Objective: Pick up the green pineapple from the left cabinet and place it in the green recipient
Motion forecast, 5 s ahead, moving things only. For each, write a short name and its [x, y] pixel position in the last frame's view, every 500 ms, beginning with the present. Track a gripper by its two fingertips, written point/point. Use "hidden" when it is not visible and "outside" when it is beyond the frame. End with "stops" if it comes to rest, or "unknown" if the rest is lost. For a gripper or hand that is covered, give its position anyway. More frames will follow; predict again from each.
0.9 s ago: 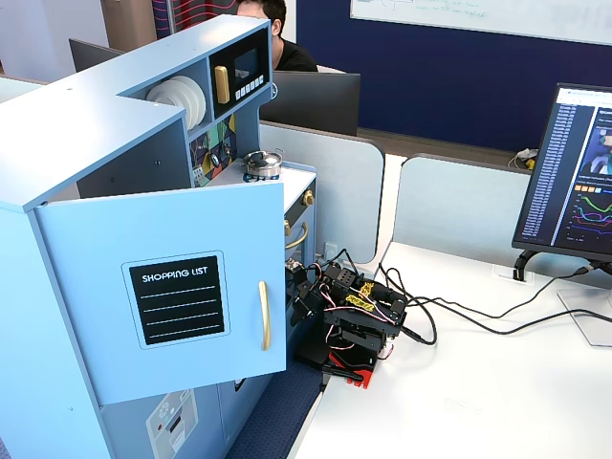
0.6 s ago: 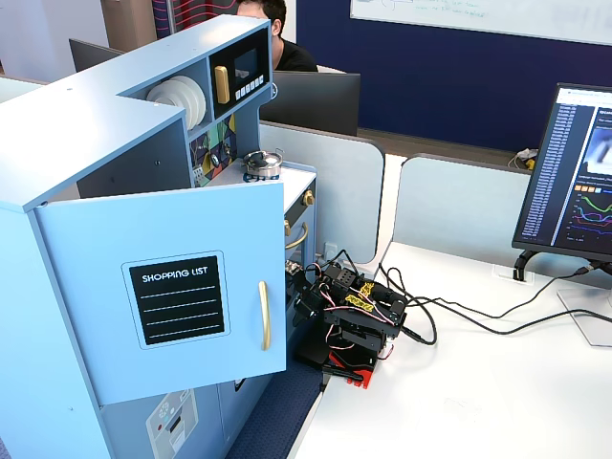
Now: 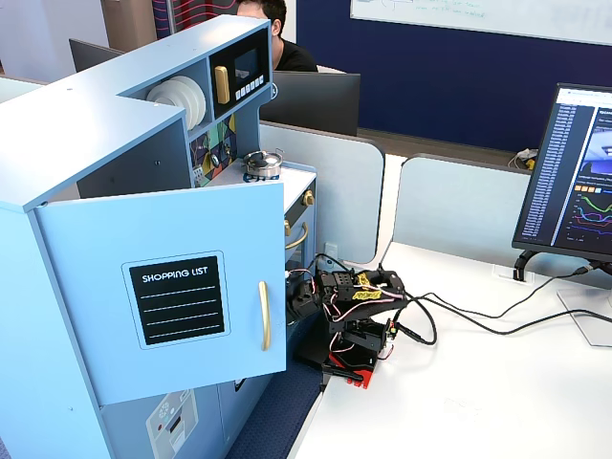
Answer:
green toy pineapple: hidden hidden hidden hidden hidden hidden hidden hidden [221, 186] [207, 183] hidden
black robot gripper: [257, 325]/[255, 317] [235, 313]/[235, 299] [207, 304]/[210, 285] [188, 294]/[192, 276] [181, 292]/[186, 277] [175, 290]/[179, 277] [204, 269]/[208, 256] [231, 241]/[236, 230] [222, 210]/[229, 201] [204, 194]/[212, 184] [197, 194]/[208, 182]

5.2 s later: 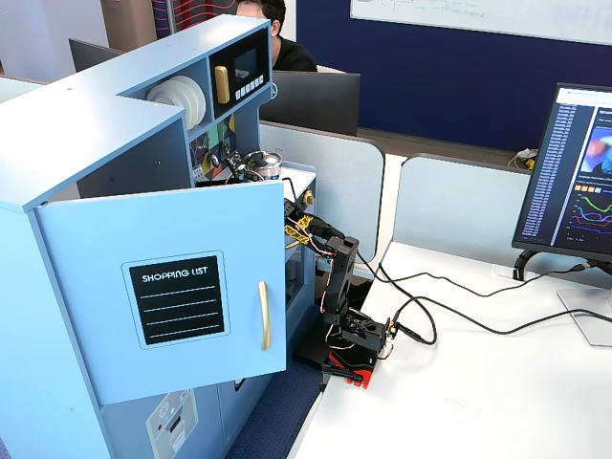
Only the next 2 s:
black robot gripper: [196, 195]/[208, 182] [228, 217]/[238, 203] [258, 272]/[261, 263] [274, 311]/[273, 305] [278, 323]/[275, 318]

